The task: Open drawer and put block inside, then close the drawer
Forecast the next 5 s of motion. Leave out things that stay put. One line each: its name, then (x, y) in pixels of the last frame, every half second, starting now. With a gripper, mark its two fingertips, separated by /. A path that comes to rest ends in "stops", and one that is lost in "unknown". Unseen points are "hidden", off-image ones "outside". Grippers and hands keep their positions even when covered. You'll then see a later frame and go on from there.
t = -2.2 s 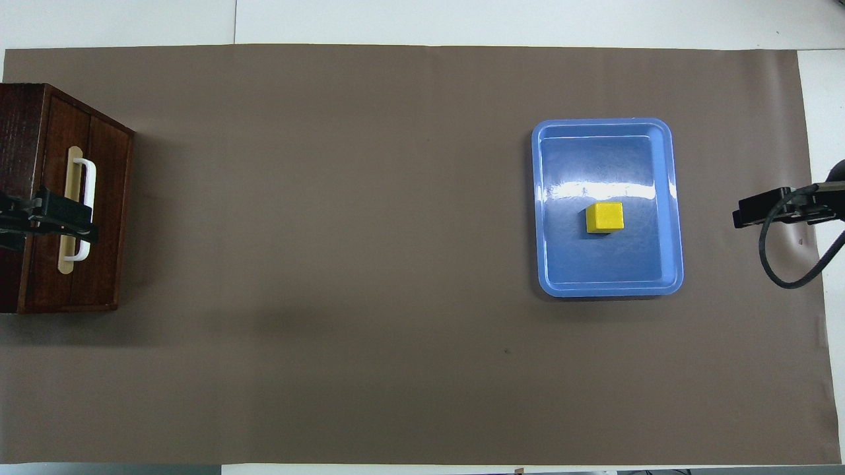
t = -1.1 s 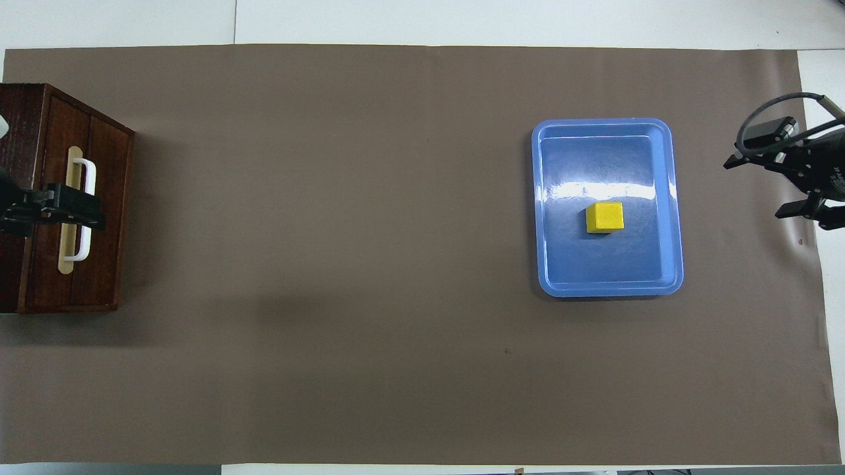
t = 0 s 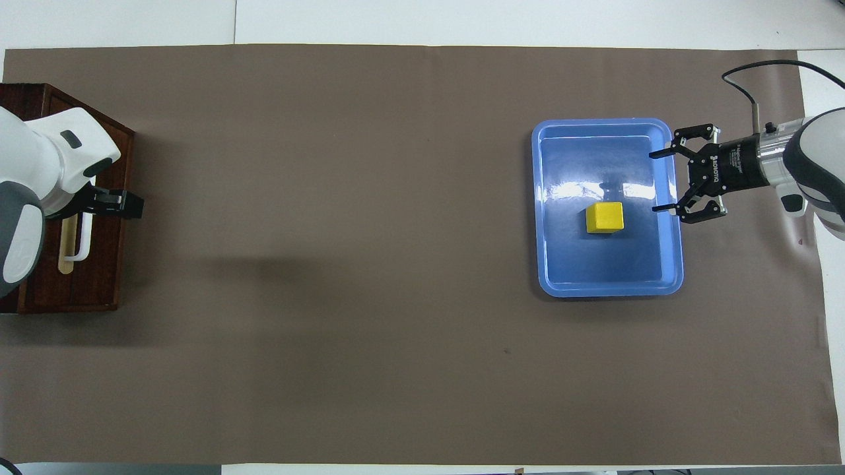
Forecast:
yellow block: (605, 218) (605, 218) (605, 218) (605, 218) (605, 219) (608, 213) (594, 181) (526, 147) (445, 154) (400, 177) (400, 187)
wooden drawer with white handle: (63, 206) (63, 206) (63, 206) (63, 206) (65, 205) (70, 204) (78, 204) (92, 205) (99, 205) stops
robot's left gripper: (124, 210)/(54, 202) (133, 212)/(67, 200) (143, 207)/(81, 196) (139, 207)/(78, 195) (146, 202)/(86, 195) (169, 200)/(111, 192) (189, 198)/(132, 192) (221, 202)/(166, 195) (237, 204)/(182, 198) (234, 197)/(178, 192) (229, 184)/(171, 196)
robot's right gripper: (653, 207)/(650, 158) (627, 230)/(619, 183) (620, 243)/(612, 198) (613, 242)/(608, 198) (609, 245)/(605, 202) (605, 236)/(603, 210) (614, 183)/(613, 154) (526, 166)/(525, 135) (445, 172)/(448, 142) (405, 195)/(405, 164) (409, 205)/(406, 174)

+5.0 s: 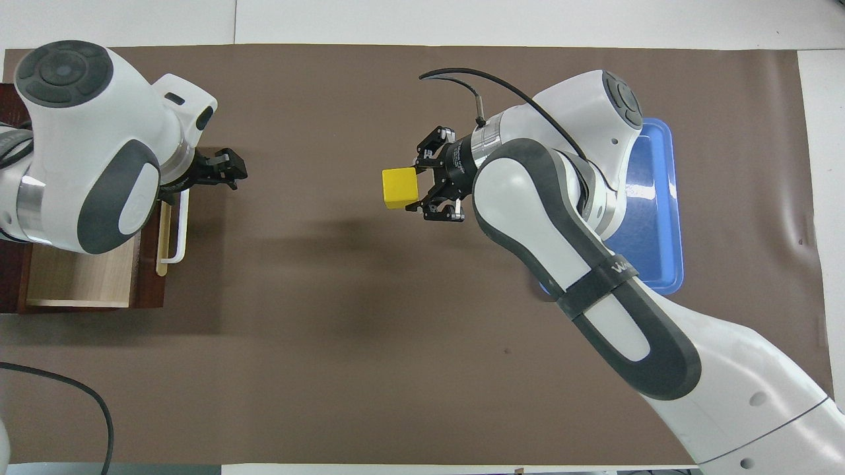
yellow block: (400, 187) (399, 189) (386, 190) (384, 189) (383, 189) (383, 190) (381, 192) (370, 194) (275, 181) (131, 161) (99, 175)
robot's left gripper: (229, 183)/(171, 196) (236, 158)/(206, 207) (296, 161)/(298, 218) (352, 184)/(361, 240) (357, 161)/(370, 215) (369, 163)/(382, 216) (373, 176)/(380, 210) (361, 178)/(369, 210) (265, 164)/(267, 197) (128, 146)/(124, 180) (78, 163)/(68, 196)
robot's right gripper: (409, 205)/(406, 174) (410, 206)/(406, 176) (396, 209)/(392, 178) (394, 206)/(391, 175) (393, 207)/(389, 176) (393, 207)/(389, 176) (392, 209)/(387, 178) (407, 204)/(402, 151) (539, 193)/(522, 135) (702, 214)/(652, 169) (791, 213)/(718, 205)

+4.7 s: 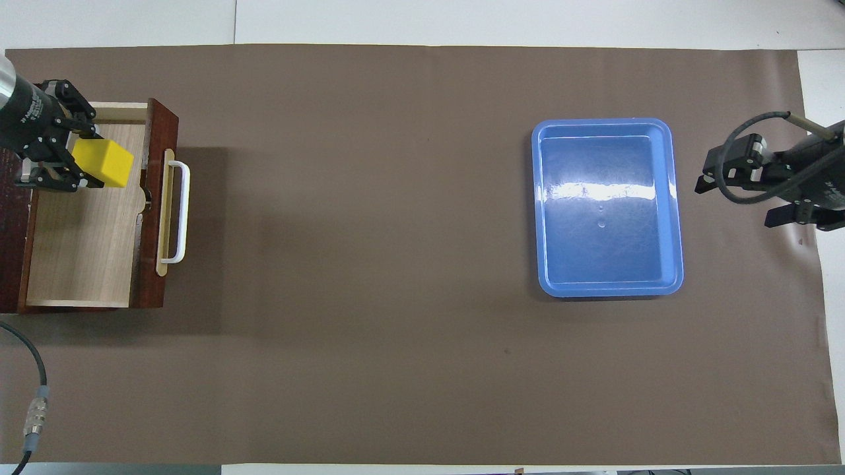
yellow block: (103, 162) (96, 187) (98, 191) (103, 192) (109, 195) (110, 195) (110, 195) (98, 194) (81, 193) hidden hidden
wooden drawer with white handle: (100, 205) (100, 205) (100, 205) (100, 205) (100, 205) (100, 205) (100, 205) (95, 204) (82, 203) (69, 204) (63, 206)
robot's left gripper: (99, 148)/(91, 182) (93, 174)/(83, 205) (102, 181)/(95, 212) (100, 174)/(97, 205) (104, 166)/(95, 217) (128, 146)/(120, 201) (161, 163)/(154, 216) (156, 164)/(150, 216) (116, 162)/(109, 215) (69, 166)/(59, 220) (55, 168)/(43, 222)
robot's right gripper: (768, 217)/(703, 187) (794, 210)/(720, 207) (798, 211)/(725, 211) (793, 218)/(721, 218) stops

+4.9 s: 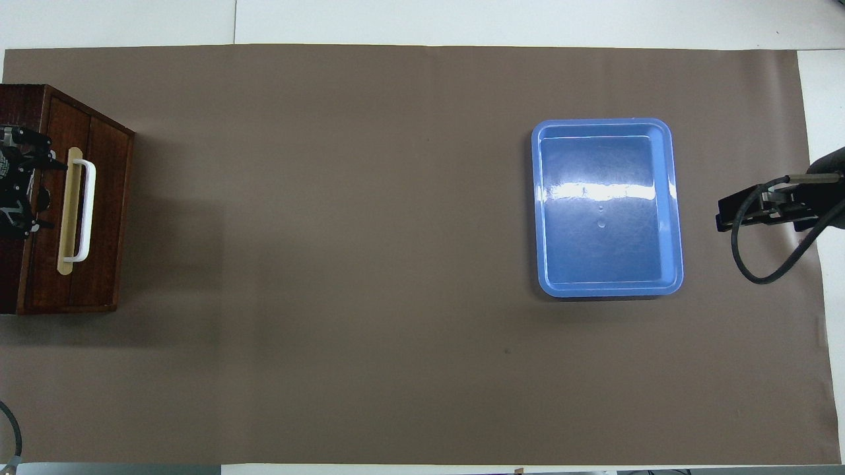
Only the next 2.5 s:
robot's left gripper: (55, 168)/(43, 222) (90, 162)/(69, 215) (119, 175)/(67, 218) (128, 214)/(61, 233) (129, 232)/(59, 241) (116, 228)/(44, 231)

